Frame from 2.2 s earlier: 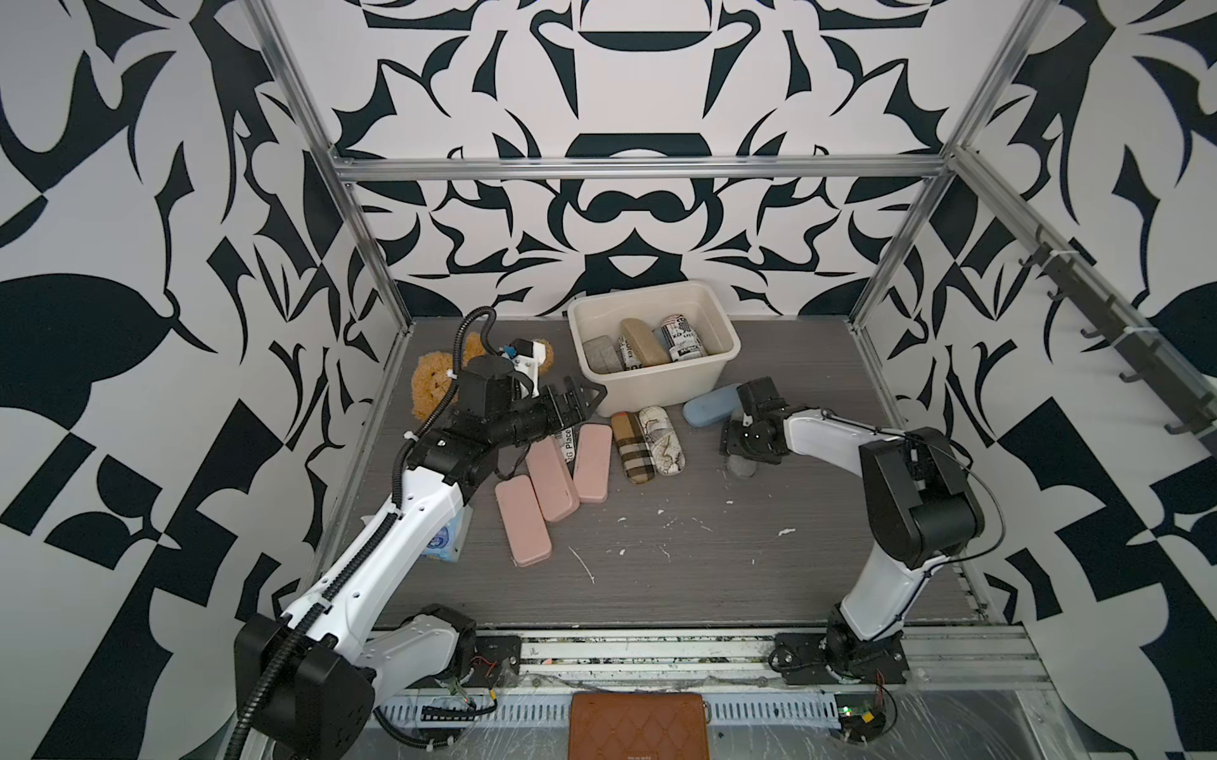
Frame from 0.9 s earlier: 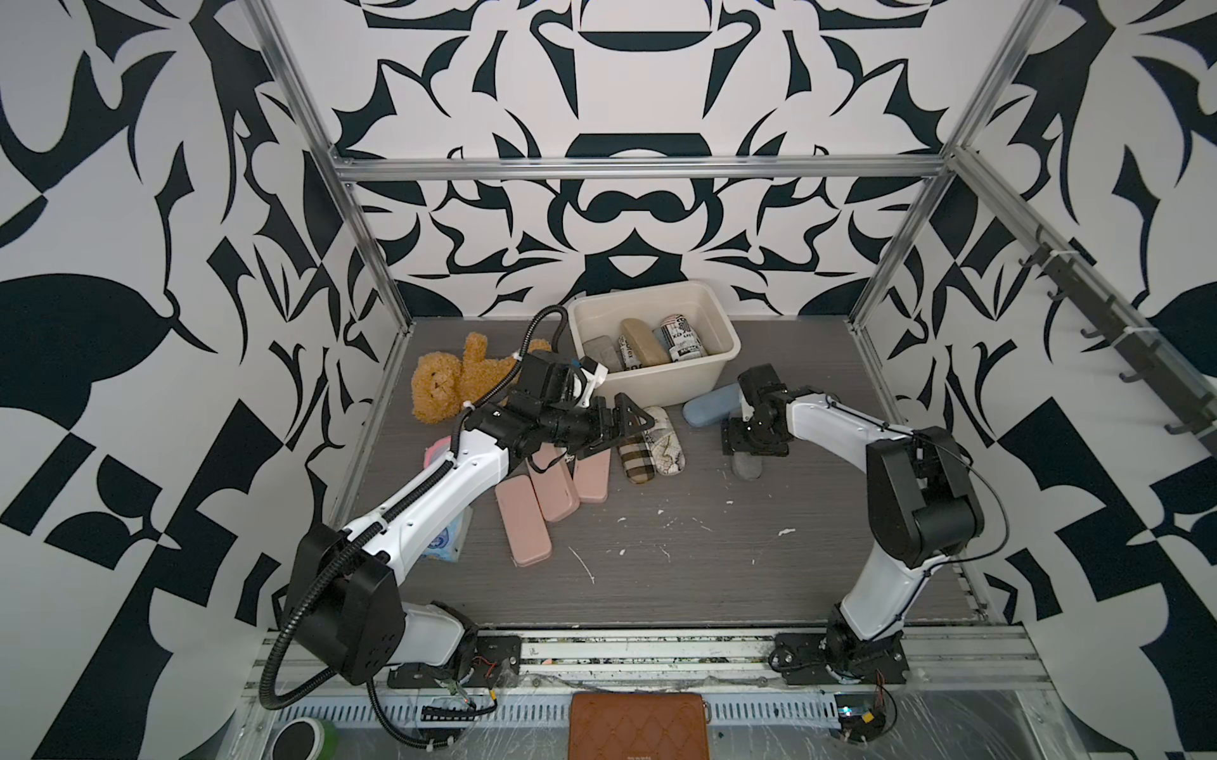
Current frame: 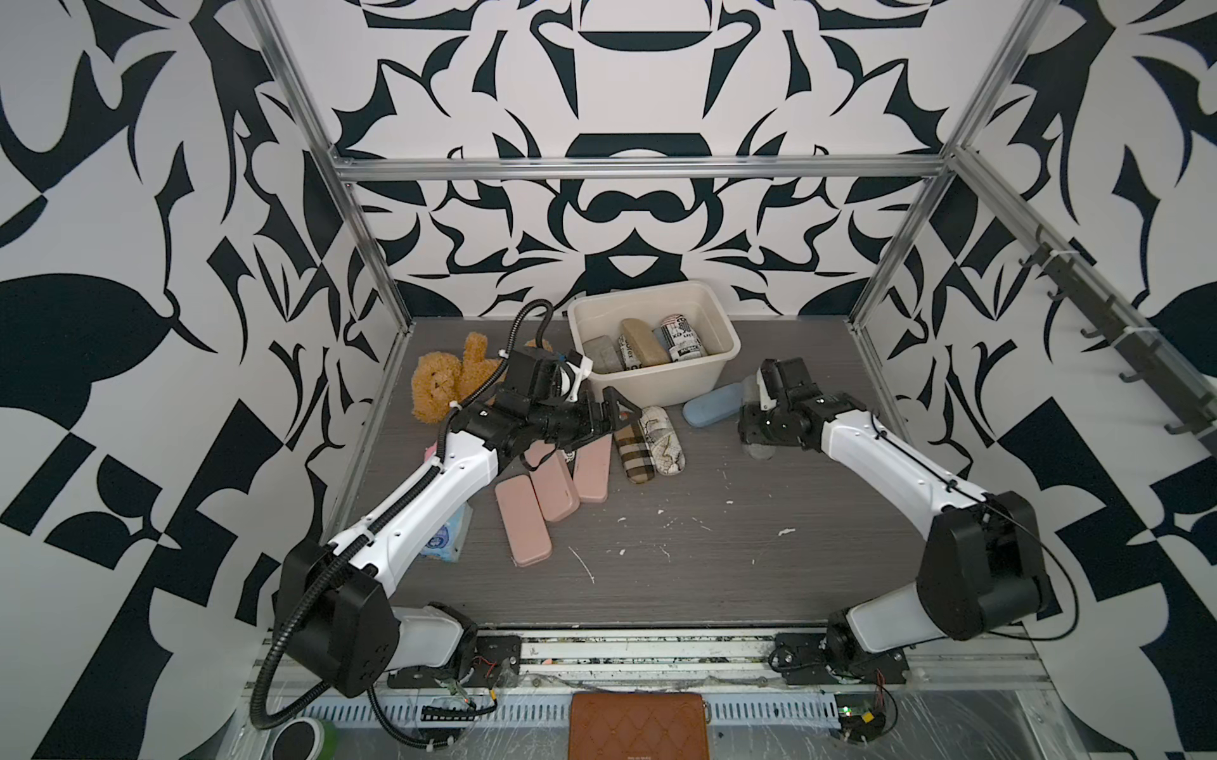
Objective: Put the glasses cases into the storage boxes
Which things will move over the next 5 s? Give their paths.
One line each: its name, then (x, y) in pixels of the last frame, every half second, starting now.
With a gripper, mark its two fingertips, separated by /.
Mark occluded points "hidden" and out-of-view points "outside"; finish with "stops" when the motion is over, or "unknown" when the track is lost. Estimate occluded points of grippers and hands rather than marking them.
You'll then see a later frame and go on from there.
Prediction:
gray glasses case: (755, 416) (687, 300) (677, 314) (672, 324) (673, 325) (673, 325) (673, 325) (673, 325) (673, 325) (673, 325) hidden
blue glasses case: (717, 405) (717, 405) (717, 405) (717, 405) (717, 405) (713, 407) (708, 453) (702, 472) (696, 486) (704, 483) (683, 391)
left gripper: (641, 412)/(631, 401) (591, 391)/(580, 380) (594, 391)/(582, 380) (599, 391)/(587, 380) (607, 389)/(595, 380) (610, 389)/(599, 380) (610, 389)/(599, 380) (610, 389)/(599, 380) (610, 389)/(599, 380) (610, 389)/(599, 380) (591, 384)/(578, 375)
right gripper: (740, 429)/(772, 431) (675, 319)/(704, 319) (661, 323)/(696, 323) (688, 322)/(719, 326) (751, 334)/(768, 348) (724, 367)/(749, 384) (717, 429)/(747, 439) (695, 457)/(734, 460) (676, 480)/(720, 478) (685, 483)/(723, 480) (667, 398)/(702, 397)

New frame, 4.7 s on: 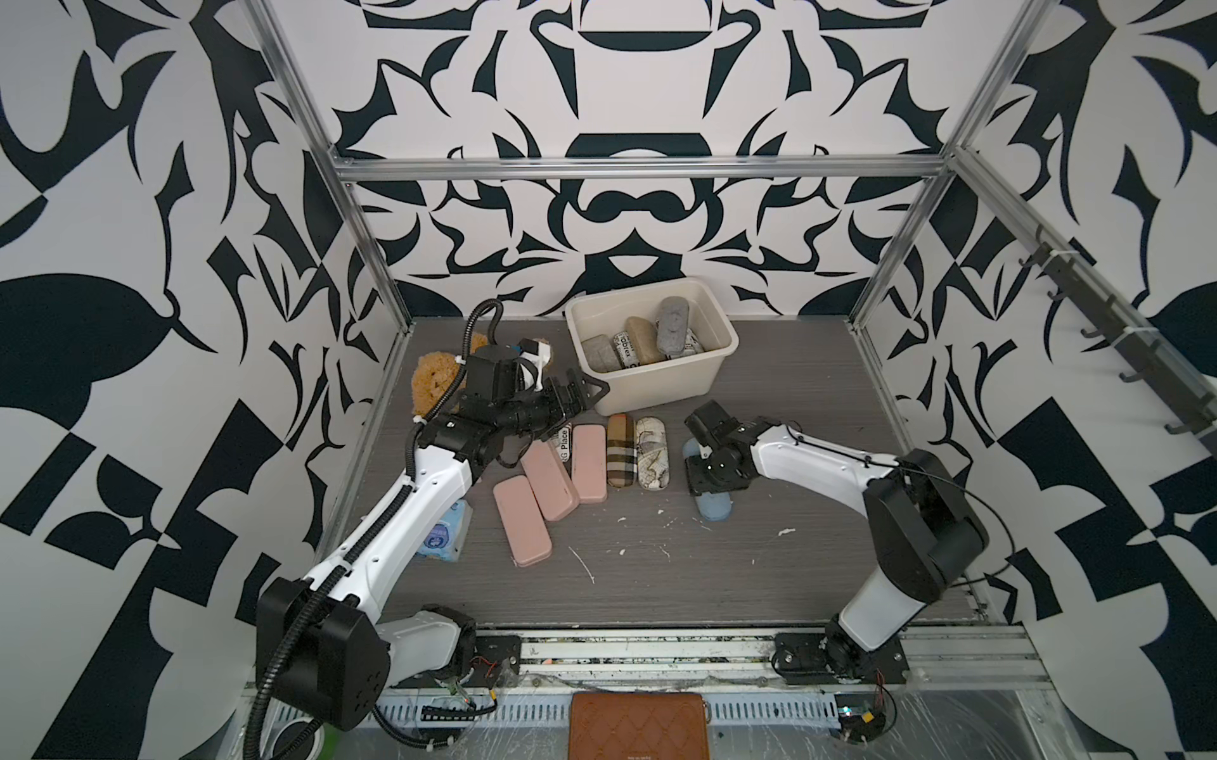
blue glasses case: (707, 481) (667, 331) (620, 332) (604, 344) stops
cream patterned glasses case: (652, 452) (652, 452) (652, 452) (652, 452) (652, 452) (652, 452) (653, 449) (666, 447) (692, 416) (654, 348) (615, 332)
left gripper: (610, 389)/(599, 380) (578, 380)/(565, 372) (576, 378)/(563, 370) (578, 380)/(566, 372) (596, 388)/(585, 378) (610, 393)/(599, 383) (614, 395)/(603, 386) (618, 397)/(607, 388) (639, 410)/(628, 399) (608, 393)/(597, 384) (578, 388)/(567, 380)
right gripper: (688, 483)/(726, 479) (652, 342)/(687, 342) (607, 342)/(639, 338) (591, 347)/(629, 343) (630, 366)/(663, 371) (639, 451)/(677, 451) (637, 458)/(676, 456) (651, 460)/(685, 456) (679, 439)/(711, 437) (641, 369)/(673, 367) (599, 339)/(633, 336)

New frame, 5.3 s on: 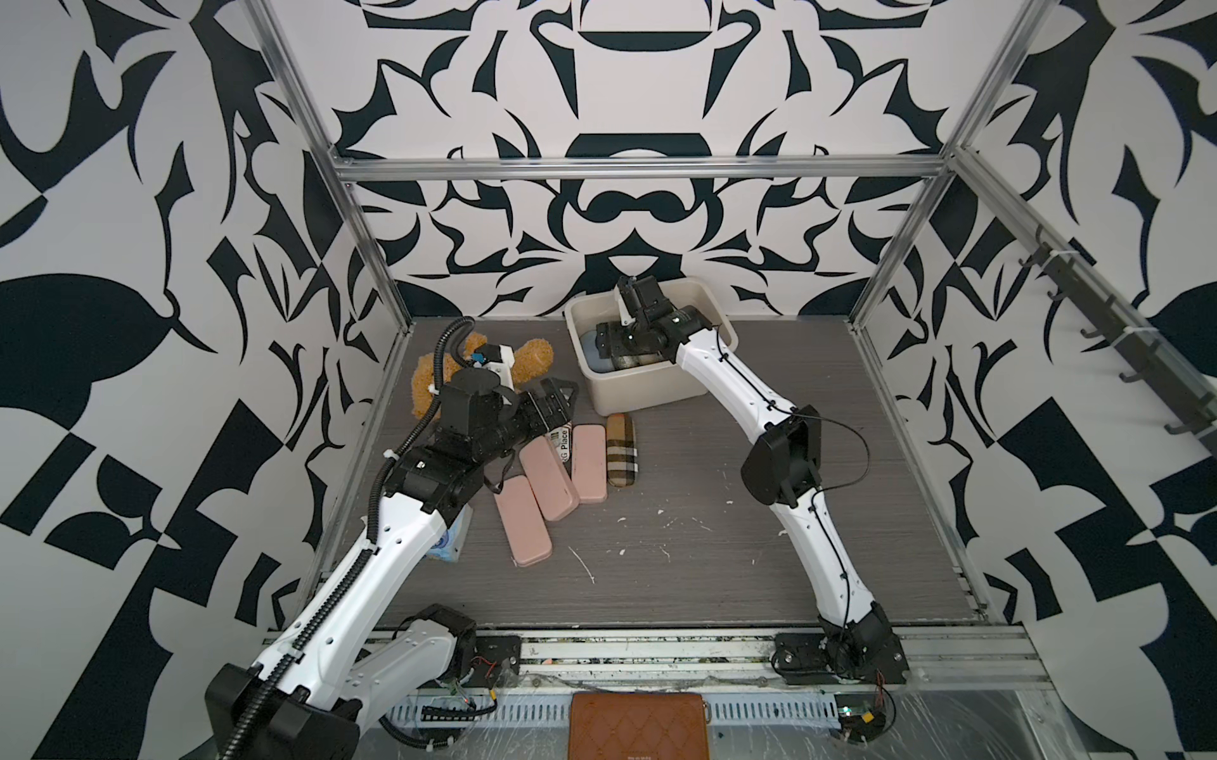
brown plaid glasses case: (620, 448) (620, 448) (620, 448) (630, 450) (649, 445) (650, 393) (633, 326) stops
left gripper: (578, 388)/(567, 380) (580, 388)/(568, 380) (599, 393)/(588, 384) (609, 395)/(598, 386) (608, 393)/(597, 384) (580, 381)/(568, 372) (543, 366)/(530, 358) (552, 369)/(539, 361) (564, 371)/(550, 362) (586, 386)/(574, 376) (579, 381)/(568, 371)
right gripper: (597, 344)/(635, 340) (618, 411)/(653, 412) (607, 450)/(645, 449) (616, 463)/(649, 459) (639, 464)/(669, 459) (640, 415)/(670, 409) (620, 343)/(652, 337) (617, 354)/(652, 350) (625, 405)/(654, 411) (626, 450)/(656, 456) (583, 460)/(613, 464)

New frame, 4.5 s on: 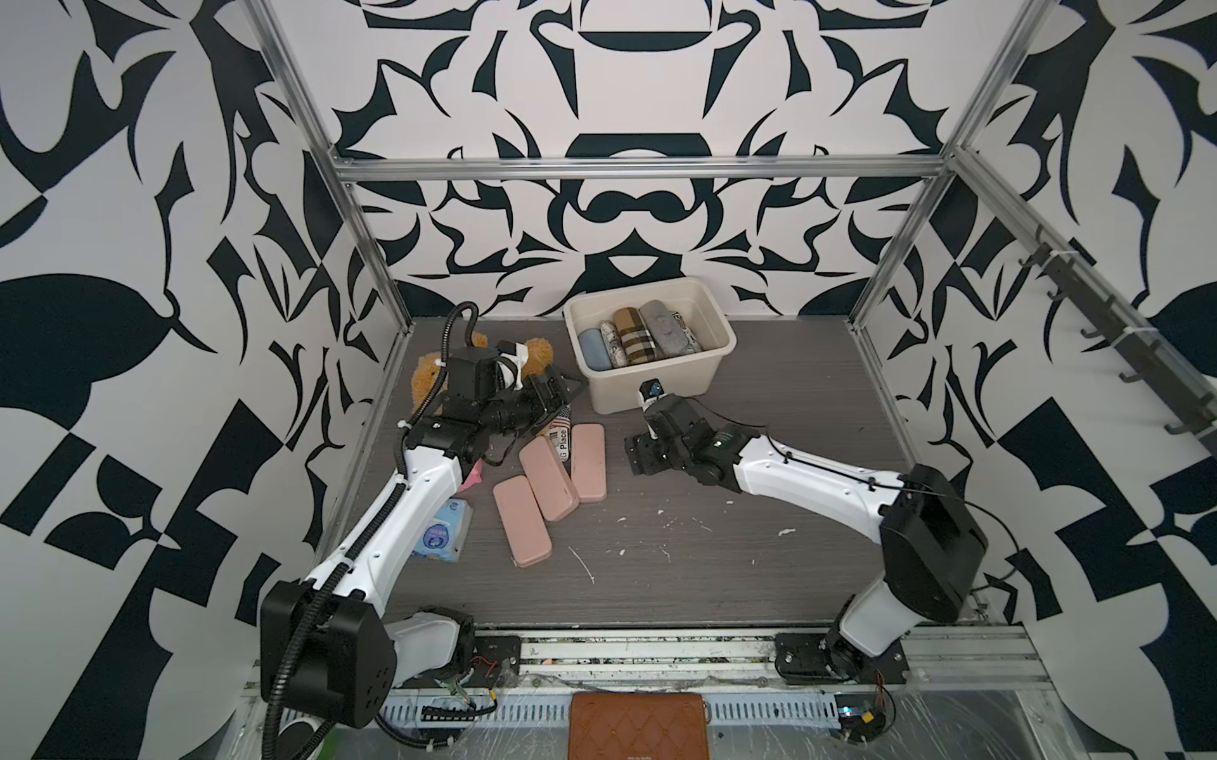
pink glasses case: (523, 519) (523, 519) (523, 519) (523, 519) (523, 519) (522, 521) (521, 508) (527, 475) (607, 438) (639, 420) (663, 323)
left gripper: (586, 386)/(574, 376) (579, 381)/(568, 371) (578, 380)/(567, 370) (563, 408)/(546, 395) (553, 477)/(511, 482) (547, 522)/(496, 538) (545, 514)/(498, 527) (550, 483)/(506, 496) (622, 461)/(584, 457) (656, 458)/(605, 443) (595, 451)/(549, 441)
right gripper: (626, 450)/(656, 456) (583, 460)/(613, 464) (597, 471)/(626, 475) (613, 460)/(639, 469) (636, 459)/(660, 472) (656, 462)/(678, 477) (658, 459)/(679, 474) (646, 448)/(667, 464) (634, 418)/(649, 437) (633, 407)/(643, 426) (659, 311)/(668, 330)

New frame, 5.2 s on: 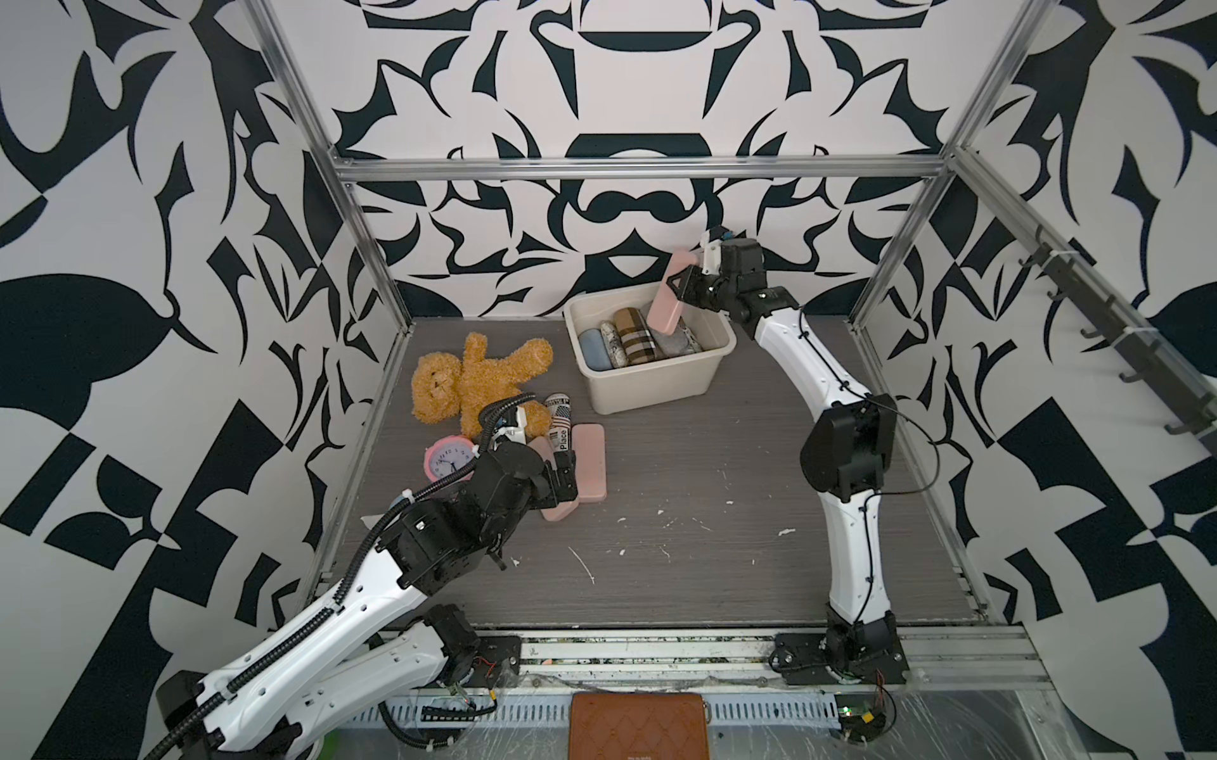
pink glasses case: (671, 291) (630, 312) (607, 338) (591, 344) stops
pink glasses case: (550, 479) (550, 479) (550, 479) (550, 479) (550, 478) (551, 478) (548, 479) (576, 468) (600, 457) (639, 401) (648, 318)
left gripper: (574, 448)/(530, 441) (572, 448)/(528, 441) (571, 448)/(527, 442) (573, 450)/(528, 450) (575, 469)/(526, 484) (574, 475)/(530, 489) (571, 481)/(528, 490) (599, 478)/(557, 476) (623, 472)/(581, 466) (622, 457)/(580, 451) (600, 453)/(558, 446)
right gripper: (667, 279)/(677, 298) (626, 301)/(637, 315) (607, 325)/(621, 333) (629, 318)/(646, 330) (650, 382)/(667, 397) (666, 404)/(683, 419) (673, 408)/(690, 424) (658, 411)/(674, 426) (629, 418)/(641, 434) (645, 374)/(655, 391) (659, 292)/(669, 307)

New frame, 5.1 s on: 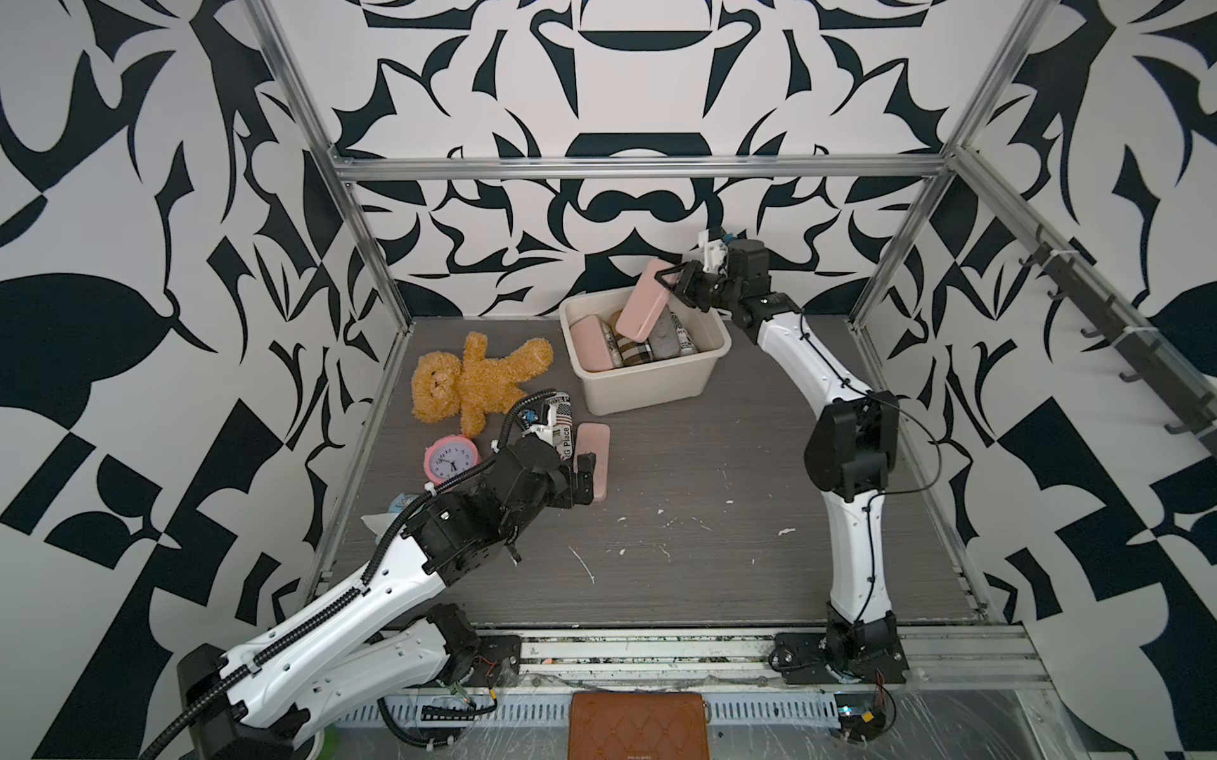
pink glasses case: (645, 300) (637, 331) (643, 329) (643, 329) (643, 329) (643, 329) (643, 329) (643, 329) hidden hidden hidden
pink glasses case: (591, 462) (591, 462) (591, 462) (591, 462) hidden hidden hidden (658, 397) (678, 326) (696, 318) (696, 319)
left gripper: (595, 454)/(553, 446) (591, 456)/(550, 448) (597, 458)/(555, 450) (613, 461)/(566, 457) (621, 465)/(577, 460) (632, 464)/(591, 457) (643, 464)/(604, 455) (667, 430)/(631, 421) (694, 340)/(660, 333) (714, 327)/(678, 319) (717, 329)/(677, 319)
right gripper: (656, 274)/(666, 289) (639, 298)/(652, 313) (666, 274)/(681, 287) (692, 321)/(708, 338) (704, 364)/(719, 382) (714, 403)/(729, 422) (724, 442)/(738, 461) (740, 440)/(749, 460) (743, 439)/(750, 458) (736, 443)/(744, 462) (730, 443)/(740, 462)

